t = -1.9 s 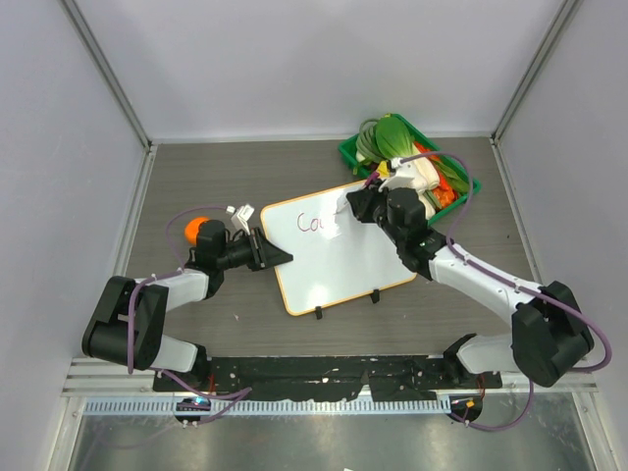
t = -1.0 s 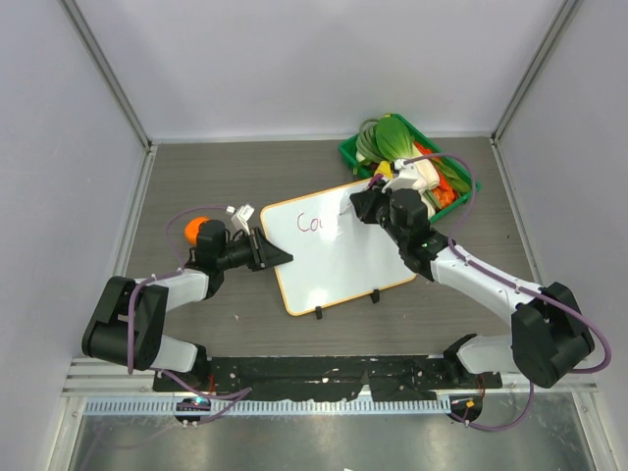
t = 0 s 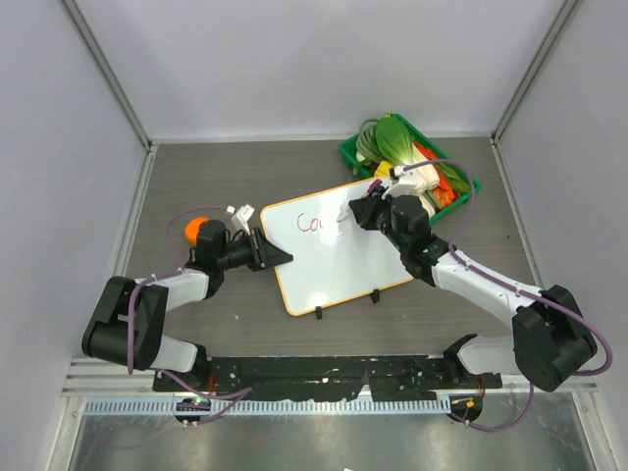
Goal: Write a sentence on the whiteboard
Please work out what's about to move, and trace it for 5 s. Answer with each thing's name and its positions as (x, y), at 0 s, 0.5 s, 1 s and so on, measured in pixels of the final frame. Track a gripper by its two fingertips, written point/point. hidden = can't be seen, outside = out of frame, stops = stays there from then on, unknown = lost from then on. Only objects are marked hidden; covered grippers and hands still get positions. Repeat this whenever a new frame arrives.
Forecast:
white marker with magenta cap: (360, 201) (361, 196) (363, 199) (367, 196) (369, 194) (369, 193) (369, 196) (371, 195) (372, 193) (373, 202) (370, 207)
robot's right gripper: (354, 203)/(356, 203) (355, 198)/(357, 198) (356, 200)/(359, 200) (358, 200)/(360, 200) (367, 190)/(370, 191) (362, 194)/(365, 194) (363, 200)/(366, 200) (365, 194)/(368, 195) (365, 193)/(368, 193) (367, 206)/(370, 206) (363, 210)/(366, 210)

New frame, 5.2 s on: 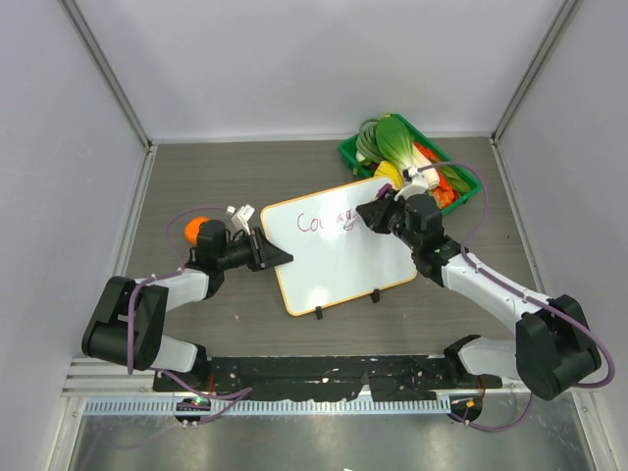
white marker with magenta cap: (367, 206) (379, 191) (379, 191) (380, 192) (380, 192) (383, 190) (384, 186) (379, 195) (382, 197) (388, 189) (393, 189)
robot's right gripper: (360, 208)/(363, 208) (370, 191)/(372, 192) (372, 193)/(374, 193) (372, 194)/(375, 194) (373, 194)/(375, 195) (377, 192)/(379, 193) (376, 188)/(379, 189) (371, 197)/(374, 198) (375, 200)/(378, 201) (380, 192)/(382, 193) (386, 193)/(389, 193)

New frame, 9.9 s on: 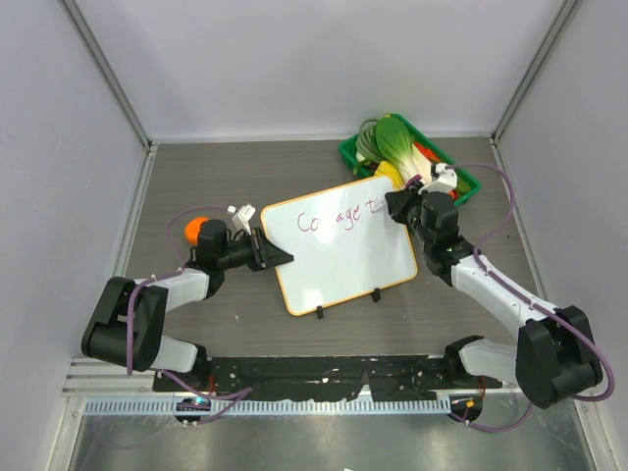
white marker with magenta cap: (396, 194) (398, 192) (400, 185) (400, 186) (399, 189) (401, 192) (401, 189) (398, 186) (406, 188) (389, 198) (347, 219)
robot's right gripper: (390, 195)/(392, 196) (392, 193)/(395, 194) (394, 185)/(397, 186) (393, 188)/(396, 189) (393, 191)/(395, 191) (396, 196)/(399, 197) (397, 188)/(400, 188) (390, 188)/(393, 188) (401, 186)/(404, 187) (395, 192)/(397, 193) (332, 225)/(335, 224)

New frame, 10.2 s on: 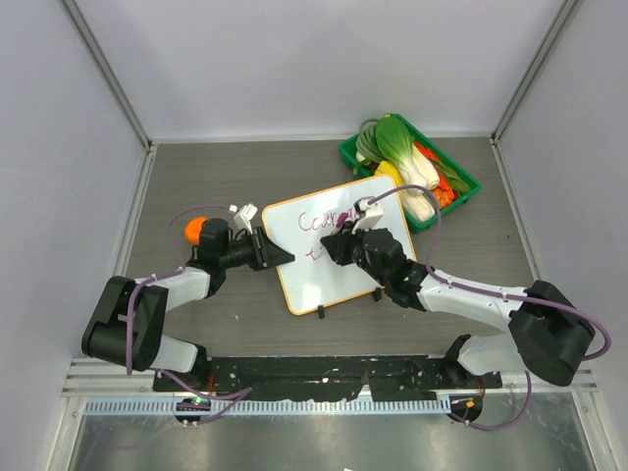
white marker with magenta cap: (331, 236) (333, 236) (334, 231) (336, 225) (336, 225) (338, 229) (339, 232) (339, 231) (339, 225) (340, 223) (343, 221)
robot's right gripper: (325, 238)/(328, 238) (327, 238)/(330, 238) (330, 232)/(333, 231) (330, 225)/(333, 224) (329, 228)/(332, 227) (332, 231)/(334, 231) (334, 235)/(336, 235) (333, 234)/(335, 233) (333, 226)/(336, 226) (335, 225)/(337, 225) (338, 219)/(341, 219)

